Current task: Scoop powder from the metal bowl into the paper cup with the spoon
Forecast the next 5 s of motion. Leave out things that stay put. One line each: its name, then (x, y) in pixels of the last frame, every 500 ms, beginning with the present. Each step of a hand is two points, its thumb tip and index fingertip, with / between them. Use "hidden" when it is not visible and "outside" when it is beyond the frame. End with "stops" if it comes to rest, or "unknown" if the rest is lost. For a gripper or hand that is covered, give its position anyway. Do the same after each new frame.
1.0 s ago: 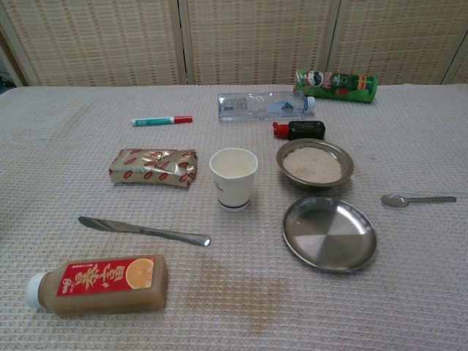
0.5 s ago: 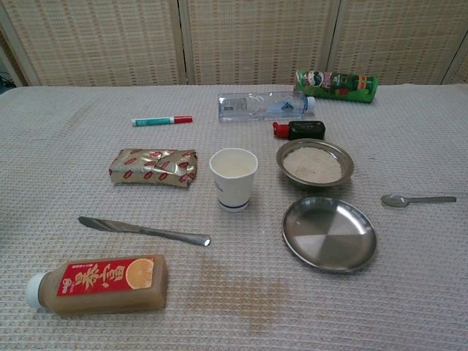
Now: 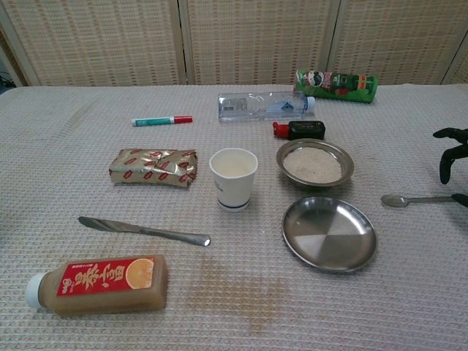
small metal spoon: (417, 200) (417, 200) (414, 198) (414, 199) (414, 197) (415, 190) (401, 150) (362, 137) (343, 149) (328, 156) (324, 163)
five-fingered robot hand: (453, 197)/(445, 181) (440, 200)/(434, 188) (424, 205)/(419, 193) (424, 205)/(421, 195) (425, 203)/(422, 194) (426, 196)/(423, 186) (412, 153)/(409, 144) (376, 136)/(372, 128) (357, 145)/(352, 139) (341, 155)/(336, 148) (335, 164)/(330, 156)

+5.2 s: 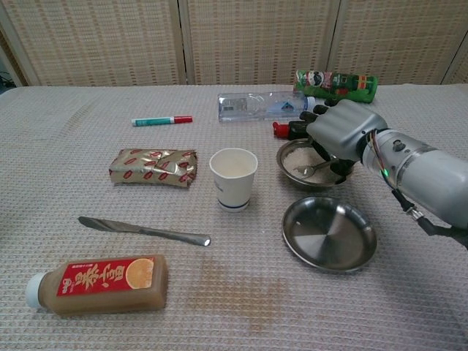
small metal spoon: (322, 165) (322, 162) (310, 144) (275, 140) (252, 142) (249, 147) (247, 145) (240, 144) (248, 139) (270, 142) (306, 174)
five-fingered robot hand: (332, 167)/(328, 159) (335, 164)/(331, 156) (322, 146)/(318, 137) (288, 141)/(284, 133) (267, 142)/(263, 134) (264, 142)/(259, 134) (258, 137)/(251, 130) (249, 137)/(243, 130) (259, 132)/(252, 126) (284, 136)/(277, 129) (319, 172)/(313, 164)

